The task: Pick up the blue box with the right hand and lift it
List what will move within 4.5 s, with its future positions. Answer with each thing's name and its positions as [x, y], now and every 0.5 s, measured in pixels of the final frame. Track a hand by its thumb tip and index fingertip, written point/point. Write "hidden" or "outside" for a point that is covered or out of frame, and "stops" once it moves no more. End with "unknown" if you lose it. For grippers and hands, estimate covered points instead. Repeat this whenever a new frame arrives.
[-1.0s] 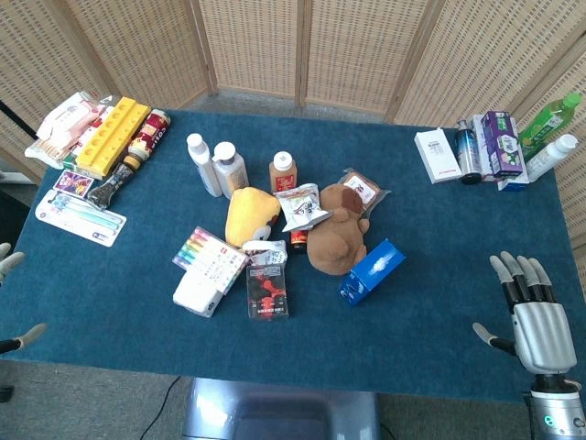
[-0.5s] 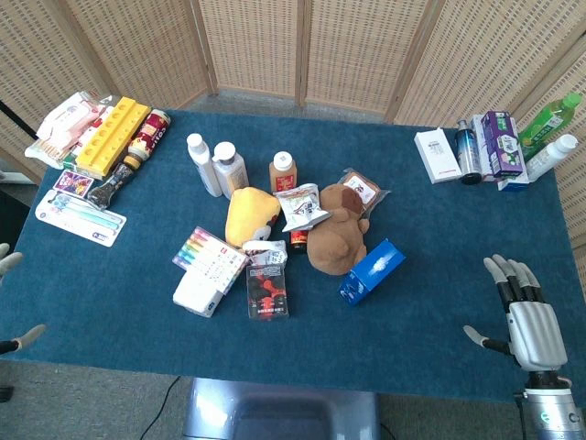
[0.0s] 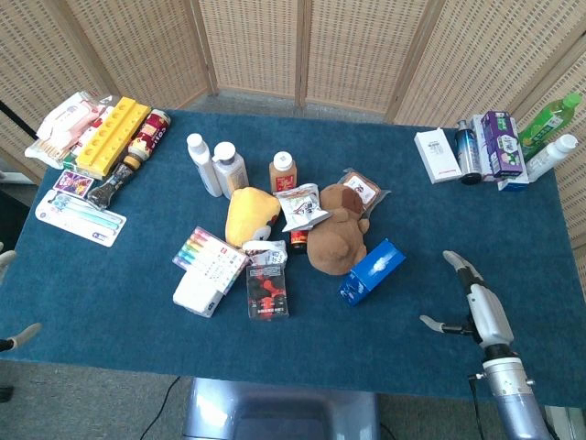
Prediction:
blue box: [372, 272] [372, 272] [372, 272] [371, 272] [369, 270] [368, 271] [370, 272] [370, 271] [373, 252] [376, 232]
right hand: [420, 317]/[445, 253] [390, 309]/[416, 246] [375, 304]/[403, 243] [362, 299]/[393, 240] [355, 296]/[388, 237] [354, 296]/[390, 238] [354, 289]/[392, 235] [356, 285]/[385, 238] [355, 273]/[385, 217] [353, 259]/[386, 194]

